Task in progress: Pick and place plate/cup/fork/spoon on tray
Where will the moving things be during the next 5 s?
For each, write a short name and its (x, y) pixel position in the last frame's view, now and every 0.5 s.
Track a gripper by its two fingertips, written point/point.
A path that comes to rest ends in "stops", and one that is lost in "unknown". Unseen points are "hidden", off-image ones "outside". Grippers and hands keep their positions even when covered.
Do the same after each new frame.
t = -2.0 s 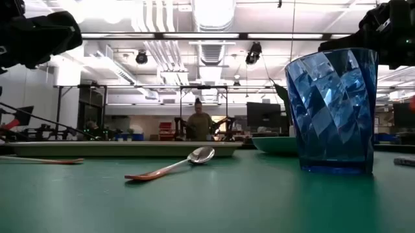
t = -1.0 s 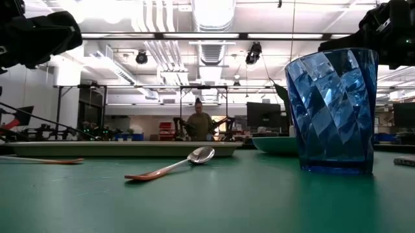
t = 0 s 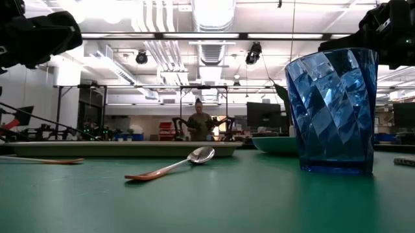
left gripper: (80, 40)/(78, 43) (80, 39)/(77, 41) (79, 32)/(76, 34) (82, 30)/(78, 33) (95, 36)/(90, 39) (128, 39)/(124, 42) (193, 38)/(191, 41) (219, 28)/(217, 32) (206, 83)/(202, 87) (197, 94)/(193, 97) (188, 105)/(184, 108)
right gripper: (320, 46)/(319, 51) (320, 44)/(319, 50) (323, 32)/(320, 39) (327, 13)/(324, 19) (327, 12)/(324, 18) (326, 12)/(324, 18) (326, 14)/(324, 21) (325, 17)/(322, 23) (329, 8)/(326, 15) (329, 6)/(326, 13) (329, 5)/(326, 11)

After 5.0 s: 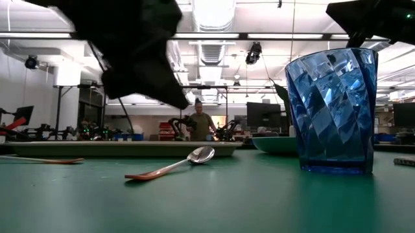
metal spoon with brown handle: (172, 166) (172, 166) (172, 166) (172, 163) (172, 160) (172, 141) (174, 61) (159, 56) (139, 71) (115, 100) (91, 129)
left gripper: (188, 105)/(184, 108) (191, 140)/(187, 144) (193, 142)/(181, 147) (191, 147)/(182, 152) (190, 152)/(183, 157) (189, 140)/(185, 144) (193, 60)/(187, 63) (171, 58)/(167, 60) (146, 73)/(142, 75) (119, 101)/(115, 102) (91, 128)/(88, 129)

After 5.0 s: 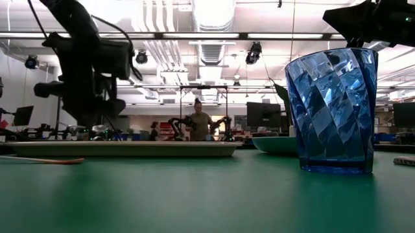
metal spoon with brown handle: (91, 129) (90, 133) (88, 135) (84, 137) (82, 138) (81, 138) (81, 138) (82, 140) (82, 142) hidden hidden
left gripper: (91, 128)/(88, 129) (91, 133)/(87, 134) (89, 135)/(84, 135) (85, 138)/(81, 138) (84, 139)/(79, 139) (84, 140)/(79, 140) (84, 140)/(79, 140) (84, 142)/(77, 142) (86, 142)/(75, 143) (90, 143)/(77, 143) (102, 140)/(92, 142)

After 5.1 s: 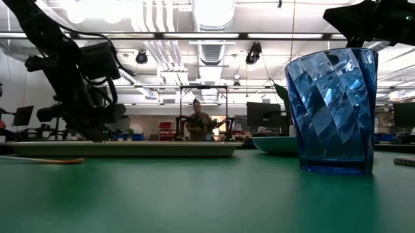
left gripper: (105, 140)/(96, 142) (100, 141)/(90, 142) (95, 142)/(84, 143) (96, 143)/(84, 143) (102, 144)/(89, 144) (102, 144)/(90, 144) (102, 144)/(91, 144) (123, 129)/(117, 130) (149, 100)/(145, 102) (107, 109)/(101, 110) (65, 118)/(58, 118)

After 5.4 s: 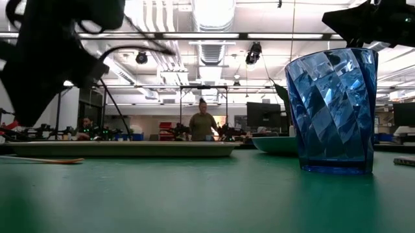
metal fork with brown handle: (31, 160) (31, 160) (31, 160) (31, 160) (33, 159) (34, 157) (61, 129) (117, 79) (132, 74) (119, 97) (106, 117)
left gripper: (32, 126)/(23, 125) (26, 135)/(13, 135) (23, 145)/(6, 146) (23, 157)/(2, 160) (20, 157)/(4, 159) (16, 158)/(6, 159) (42, 134)/(36, 134) (111, 84)/(106, 85) (132, 77)/(128, 78) (120, 99)/(117, 99) (110, 117)/(106, 117)
right gripper: (324, 13)/(322, 19) (324, 14)/(322, 21) (324, 15)/(322, 21) (324, 15)/(322, 21) (324, 15)/(322, 21) (324, 15)/(322, 21) (324, 14)/(322, 21) (324, 14)/(322, 21) (325, 12)/(323, 18) (327, 8)/(324, 14) (329, 4)/(326, 10)

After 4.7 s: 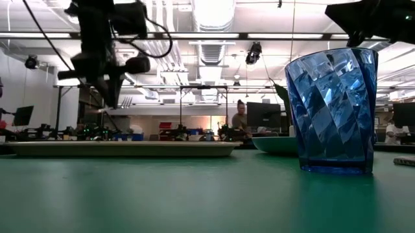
metal fork with brown handle: (113, 107) (102, 124) (100, 127) (98, 132) (96, 135) (97, 137) (99, 138) stops
left gripper: (116, 107)/(112, 107) (106, 124)/(102, 124) (105, 129)/(102, 129) (104, 133)/(100, 133) (102, 136)/(98, 136) (102, 138)/(98, 138) (102, 140)/(98, 140) stops

